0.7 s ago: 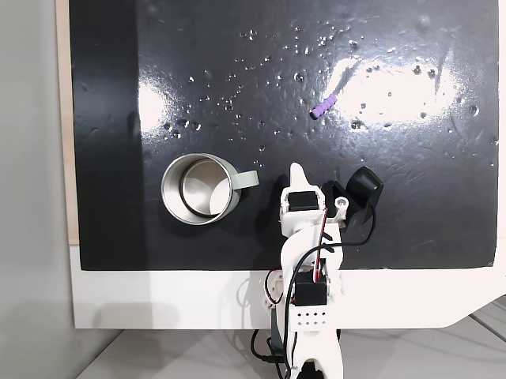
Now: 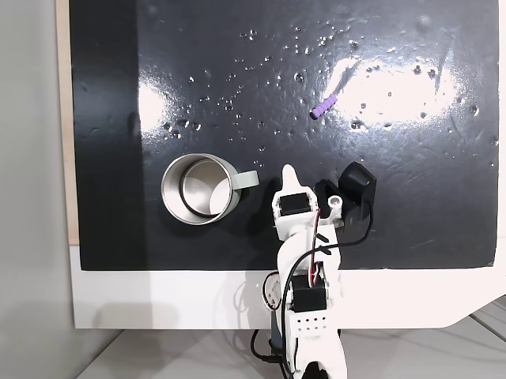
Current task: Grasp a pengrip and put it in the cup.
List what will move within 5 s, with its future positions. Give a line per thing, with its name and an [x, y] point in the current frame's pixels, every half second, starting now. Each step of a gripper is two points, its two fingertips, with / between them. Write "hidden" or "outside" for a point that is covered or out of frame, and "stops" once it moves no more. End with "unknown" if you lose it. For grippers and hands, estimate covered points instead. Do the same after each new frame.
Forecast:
purple pen grip: [323, 107] [323, 107] hidden hidden hidden [323, 107] [326, 110] [328, 119] [321, 121] hidden hidden
gripper: [295, 166]/[295, 166] [319, 157]/[319, 157] [328, 124]/[328, 123] [337, 118]/[326, 99] [333, 122]/[317, 94] [335, 121]/[321, 95] [338, 120]/[329, 104] [338, 122]/[337, 121] [320, 125]/[320, 124] [257, 144]/[256, 143] [204, 192]/[203, 191]

